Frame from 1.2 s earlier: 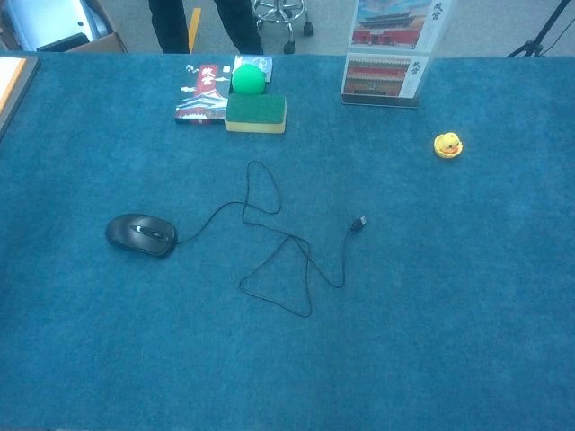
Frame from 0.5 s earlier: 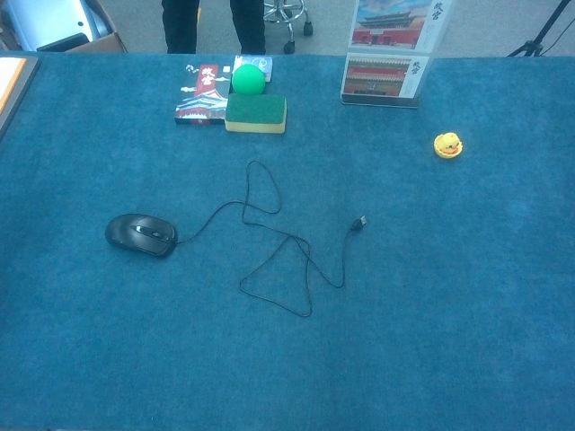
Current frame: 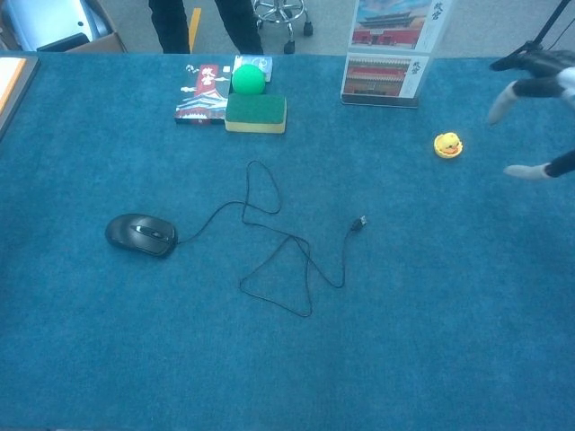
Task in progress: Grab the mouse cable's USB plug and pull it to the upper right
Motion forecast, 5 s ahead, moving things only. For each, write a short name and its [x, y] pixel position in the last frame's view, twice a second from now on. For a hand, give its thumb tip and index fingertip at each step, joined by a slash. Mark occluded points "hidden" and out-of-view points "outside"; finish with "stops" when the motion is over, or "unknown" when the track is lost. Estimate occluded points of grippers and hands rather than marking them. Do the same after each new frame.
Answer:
black USB plug: [358, 224] [358, 224] [358, 224] [358, 224] [358, 224] [358, 224] [358, 224] [362, 225] [366, 224] [373, 193] [401, 132]
five-fingered robot hand: [506, 171]/[491, 121] [428, 178]/[409, 153] [393, 204]/[371, 186] [379, 219]/[358, 204] [370, 227]/[350, 215] [364, 232]/[345, 221] [362, 233]/[348, 223] [361, 235]/[354, 227] [362, 234]/[359, 226] [367, 203]/[366, 194] [394, 143]/[395, 132]

